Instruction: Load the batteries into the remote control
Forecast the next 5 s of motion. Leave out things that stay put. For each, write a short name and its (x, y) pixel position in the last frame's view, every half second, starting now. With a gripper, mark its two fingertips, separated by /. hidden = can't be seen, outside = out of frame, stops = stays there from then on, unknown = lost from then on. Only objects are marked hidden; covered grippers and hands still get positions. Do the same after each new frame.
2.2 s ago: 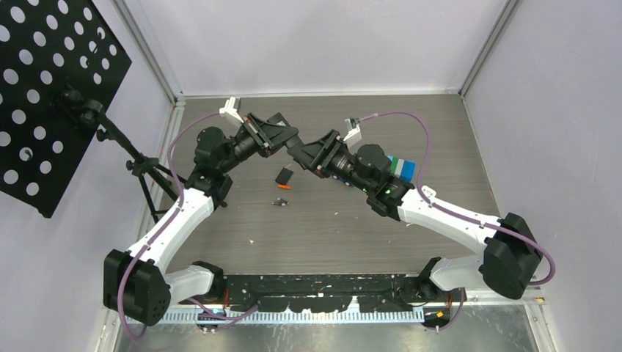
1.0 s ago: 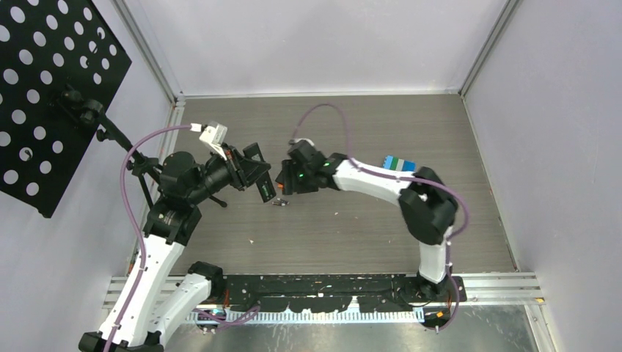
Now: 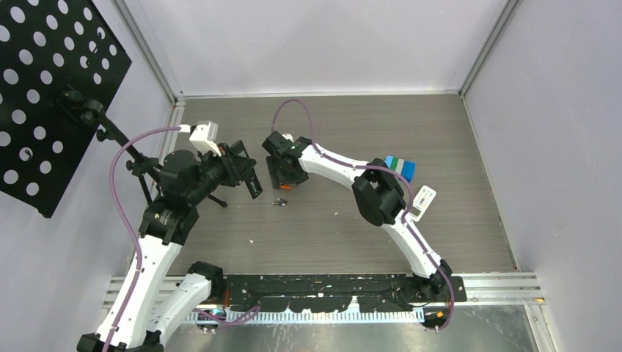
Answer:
black remote control: (247, 170) (248, 170) (249, 170) (251, 169) (257, 170) stops
orange battery: (284, 187) (290, 189) (296, 192) (304, 196) (342, 195) (346, 198) (349, 201) (351, 203) hidden hidden hidden
robot's left gripper: (250, 159)/(253, 159) (251, 159)/(254, 159) (253, 159)/(256, 159) (255, 158)/(258, 158) (261, 159)/(264, 159) stops
robot's right gripper: (279, 187)/(297, 183) (284, 187)/(291, 185) (296, 189)/(298, 188) (303, 193)/(305, 192) (344, 190)/(346, 190) (350, 196)/(356, 198) (349, 189)/(367, 190) (360, 196)/(378, 188) (353, 206)/(370, 197) (346, 206)/(362, 196) (335, 208)/(346, 195)

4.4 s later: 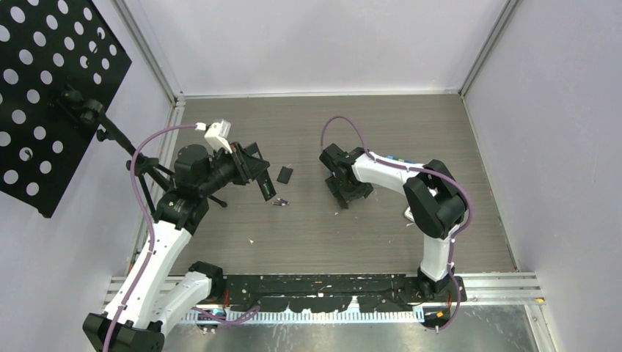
orange battery: hidden hidden hidden (340, 197) (342, 198) (347, 201) (351, 206) (356, 213) (358, 216) hidden (362, 214)
robot's right gripper: (348, 206)/(364, 196) (338, 207)/(351, 196) (334, 203)/(343, 189) (332, 201)/(338, 189) (337, 197)/(341, 191) (345, 196)/(350, 192) (354, 198)/(358, 196) (359, 206)/(369, 203) (354, 213)/(371, 207) (361, 222)/(374, 208) (355, 218)/(362, 209)

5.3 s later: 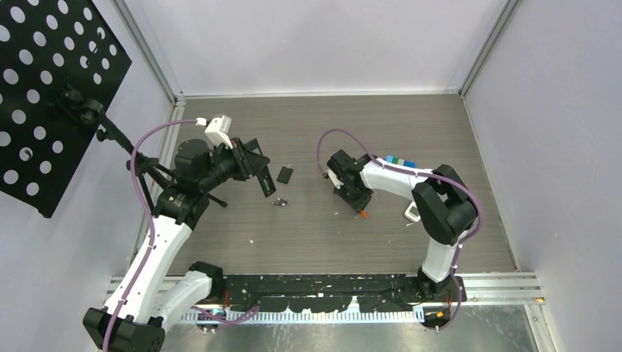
black remote control: (260, 167) (262, 167) (272, 169) (291, 174) (302, 176) (303, 176) (303, 177) (303, 177) (302, 176) stops
orange battery: (363, 213) (363, 212) (360, 208) (341, 201) (315, 196) stops
robot's left gripper: (264, 158)/(267, 158) (265, 158)/(267, 158) (274, 158)/(276, 158) (300, 167)/(302, 167) (308, 167)/(309, 166) (307, 168)/(309, 167) (308, 169)/(309, 168) (308, 169)/(309, 168) (308, 169)/(309, 168) (308, 170)/(309, 168) (306, 165)/(307, 164)
robot's right gripper: (359, 211)/(362, 208) (359, 210)/(368, 205) (362, 211)/(364, 211) (341, 188)/(343, 187) (312, 193)/(314, 192) (311, 191)/(314, 190) (311, 193)/(317, 190) (315, 192)/(316, 192) (313, 197)/(315, 195) (310, 196)/(316, 193) (305, 183)/(323, 180)

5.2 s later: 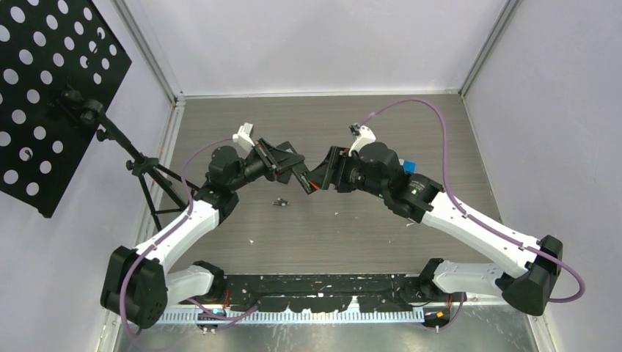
black remote control: (296, 167) (292, 159) (291, 156) (290, 156) (290, 156) (290, 156) (288, 157) (264, 170) (244, 180) stops
orange battery: (313, 184) (307, 169) (306, 165) (304, 165) (304, 166) (305, 167) (301, 170) (276, 183) (256, 193) stops
robot's left gripper: (302, 159)/(303, 156) (296, 148)/(295, 146) (295, 146)/(294, 143) (294, 146)/(293, 143) (295, 146)/(293, 143) (295, 147)/(294, 145) (293, 145)/(294, 144) (260, 164)/(263, 162) (242, 172)/(245, 170) stops
robot's right gripper: (308, 175)/(325, 176) (304, 163)/(317, 171) (305, 159)/(311, 166) (303, 159)/(307, 164) (303, 161)/(305, 164) (306, 161)/(307, 164) (308, 161)/(319, 166) (299, 155)/(313, 158) (282, 181)/(291, 177) (276, 184)/(287, 179) (278, 184)/(284, 181)

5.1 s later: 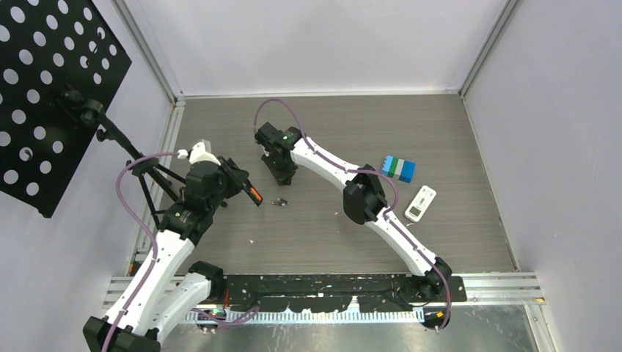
black remote control: (244, 182) (244, 182) (246, 180) (265, 167) (275, 158) (275, 153) stops
orange battery: (256, 193) (256, 193) (259, 192) (279, 179) (290, 167) (291, 160) stops
black battery cover: (285, 179) (290, 181) (299, 182) (304, 145) (287, 147) (283, 144) (284, 144) (285, 145) (284, 146) (284, 147) (287, 150)
robot's left gripper: (242, 174)/(245, 172) (242, 174)/(245, 172) (244, 173)/(247, 172) (266, 159)/(268, 157) (276, 147)/(276, 145) (276, 142)/(276, 140) stops
robot's right gripper: (280, 184)/(284, 182) (283, 186)/(289, 183) (293, 186)/(293, 186) (301, 142)/(301, 142) (289, 137)/(289, 137) (282, 139)/(282, 139) (285, 142)/(285, 142) (284, 141)/(284, 141) (283, 141)/(283, 141) (284, 143)/(284, 144) (287, 146)/(287, 149)

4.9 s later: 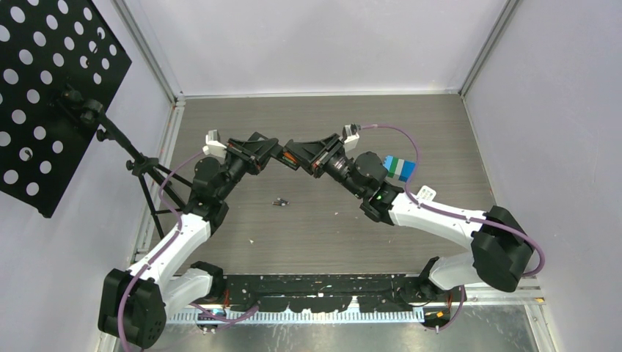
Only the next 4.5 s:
black remote control: (275, 152) (273, 152) (272, 152) (272, 152) (272, 152) (267, 162) (253, 177) (242, 185) (236, 190) (251, 178)
orange battery: (291, 159) hidden hidden hidden (288, 157) (282, 169) (268, 185) (256, 193) (250, 198) (265, 187)
black battery cover: (287, 149) (287, 153) (286, 155) (287, 156) (290, 196) (291, 211) (290, 213) (289, 214) (290, 207) (297, 168)
robot's left gripper: (277, 142)/(276, 139) (274, 143)/(274, 140) (273, 142)/(273, 140) (272, 142)/(272, 140) (272, 142)/(272, 139) (269, 150)/(270, 148) (240, 174)/(242, 171) (229, 184)/(232, 182) (229, 185)/(232, 182) (245, 174)/(247, 172)
robot's right gripper: (287, 146)/(287, 148) (292, 151)/(292, 155) (294, 155)/(295, 159) (297, 156)/(299, 161) (298, 159)/(302, 168) (297, 170)/(305, 178) (283, 221)/(296, 217) (280, 220)/(289, 216) (285, 216)/(285, 216) (297, 172)/(297, 172)

